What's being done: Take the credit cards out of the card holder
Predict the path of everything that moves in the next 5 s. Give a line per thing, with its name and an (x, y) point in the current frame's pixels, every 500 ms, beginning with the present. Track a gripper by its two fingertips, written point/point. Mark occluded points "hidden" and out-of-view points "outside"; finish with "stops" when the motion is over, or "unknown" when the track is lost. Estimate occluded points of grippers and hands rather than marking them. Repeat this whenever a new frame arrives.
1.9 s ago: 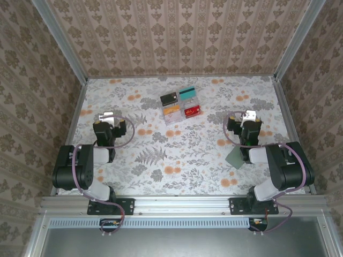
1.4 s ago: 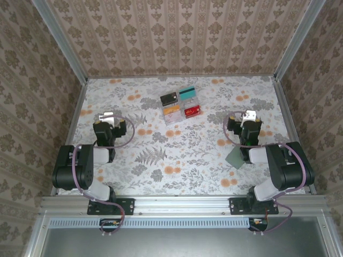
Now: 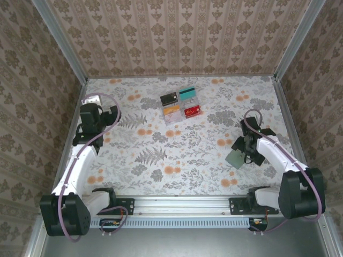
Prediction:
green card holder: (237, 156) (235, 155) (196, 147) (186, 148) (186, 148) (186, 148) (186, 147) (186, 145) (184, 143) (183, 143) (180, 142)
robot's left gripper: (94, 113)/(114, 108) (91, 113)/(112, 107) (110, 115)/(129, 113) (143, 131)/(157, 129) (174, 141)/(182, 140) (175, 145)/(181, 143) (178, 146)/(183, 144) (179, 142)/(179, 142) (177, 140)/(177, 140) (177, 140)/(177, 140) (173, 140)/(173, 140)
robot's right gripper: (239, 149)/(255, 160) (232, 152)/(244, 158) (192, 146)/(203, 147) (188, 143)/(201, 145) (192, 145)/(200, 147) (191, 146)/(197, 148) (191, 147)/(197, 148) (191, 144)/(199, 145) (182, 138)/(188, 139) (183, 140)/(187, 141) (191, 142)/(192, 142)

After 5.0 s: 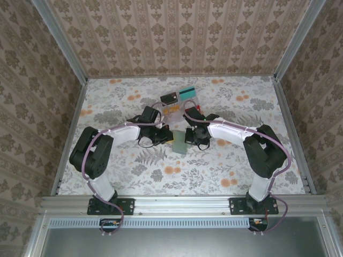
green card holder: (180, 142) (178, 143) (178, 143) (168, 142) (168, 142) (177, 140) (178, 140) (179, 140) (180, 140) (177, 141) (174, 143)
robot's left gripper: (173, 140)/(173, 140) (167, 141)/(173, 139) (147, 133)/(162, 127) (127, 136)/(141, 125) (131, 136)/(143, 125) (157, 135)/(164, 130) (166, 137)/(171, 134) (167, 138)/(171, 136) (171, 137)/(174, 136) (169, 139)/(169, 139) (169, 137)/(174, 136)
robot's right gripper: (191, 142)/(192, 142) (188, 142)/(193, 143) (190, 141)/(191, 141) (174, 134)/(174, 134) (178, 131)/(179, 131) (197, 134)/(198, 134) (197, 136)/(198, 136) (197, 137)/(198, 137) (197, 137)/(198, 137) (193, 142)/(197, 142) (189, 130)/(197, 131)

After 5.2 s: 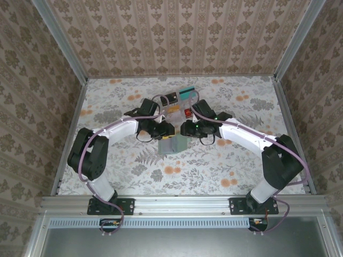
robot's left gripper: (171, 136)/(175, 135) (173, 136)/(176, 134) (162, 144)/(167, 142) (162, 144)/(167, 141) (163, 143)/(168, 140) (164, 144)/(169, 142) (172, 143)/(176, 140) (176, 141)/(181, 139) (178, 139)/(183, 136) (174, 141)/(177, 139) (175, 144)/(178, 142)
robot's right gripper: (183, 132)/(190, 133) (180, 135)/(184, 137) (181, 140)/(185, 141) (183, 143)/(188, 144) (183, 144)/(188, 144) (184, 144)/(188, 145) (184, 144)/(188, 145) (187, 139)/(191, 140) (191, 134)/(195, 135) (185, 141)/(188, 142) (186, 142)/(189, 143)

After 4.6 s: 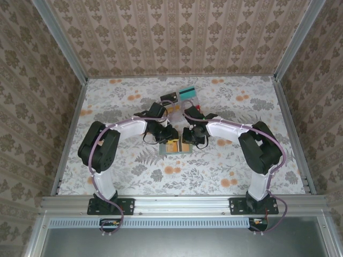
orange card with black stripe: (184, 143) (183, 143) (181, 143) (179, 143) (176, 142) (170, 138) (167, 127) (166, 119) (164, 114) (162, 108) (160, 106)
robot's left gripper: (175, 141)/(178, 140) (175, 144)/(178, 142) (176, 143)/(179, 142) (176, 143)/(177, 142) (174, 141)/(174, 141) (165, 138)/(165, 138) (162, 126)/(162, 126) (162, 117)/(162, 117) (156, 116)/(159, 112) (158, 110)/(160, 107) (158, 108)/(158, 108)
robot's right gripper: (185, 142)/(189, 142) (186, 143)/(189, 143) (185, 143)/(187, 143) (186, 142)/(188, 143) (186, 142)/(188, 143) (182, 134)/(189, 136) (174, 117)/(182, 121) (168, 112)/(170, 115) (168, 106)/(168, 106) (163, 101)/(163, 101) (165, 99)/(167, 105)

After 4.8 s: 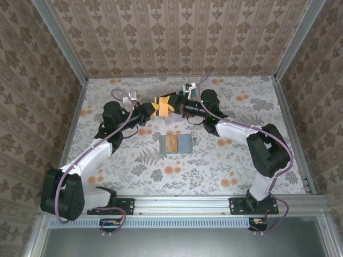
orange card with black stripe: (162, 107) (158, 105) (171, 103) (171, 105) (171, 108) (171, 110) stops
robot's left gripper: (158, 107)/(158, 107) (155, 105)/(155, 105) (169, 103)/(169, 103) (175, 105)/(175, 105) (172, 108)/(172, 108) (171, 108)/(171, 109) (171, 104)/(172, 108) (156, 89)/(166, 97) (126, 110)/(146, 112) (135, 127)/(150, 123) (154, 138)/(161, 136)
robot's right gripper: (164, 100)/(164, 101) (177, 102)/(184, 110) (197, 111)/(206, 121) (206, 115)/(215, 125) (206, 118)/(216, 128) (206, 117)/(216, 128) (206, 117)/(216, 128) (193, 120)/(204, 127) (171, 136)/(180, 140) (173, 142)/(179, 144) (173, 141)/(178, 143)

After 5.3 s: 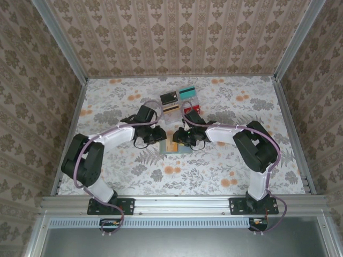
orange card with lettering: (171, 143) (171, 143) (172, 143) (175, 142) (178, 140) (182, 126) (180, 106) (179, 106) (178, 105) (171, 107) (167, 108)
robot's left gripper: (162, 140)/(165, 138) (164, 143)/(166, 142) (166, 143)/(167, 143) (165, 143)/(166, 143) (165, 143)/(167, 142) (159, 124)/(167, 122) (166, 116)/(172, 109) (173, 110)/(175, 107) (174, 108)/(174, 108) (162, 118)/(162, 118) (165, 105)/(165, 105)
robot's right gripper: (174, 141)/(178, 142) (174, 141)/(178, 143) (175, 142)/(177, 143) (177, 141)/(178, 141) (181, 139)/(182, 139) (187, 124)/(187, 124) (185, 106)/(185, 106) (183, 105)/(183, 106) (183, 105)/(184, 108) (189, 120)/(199, 129) (192, 127)/(206, 135)

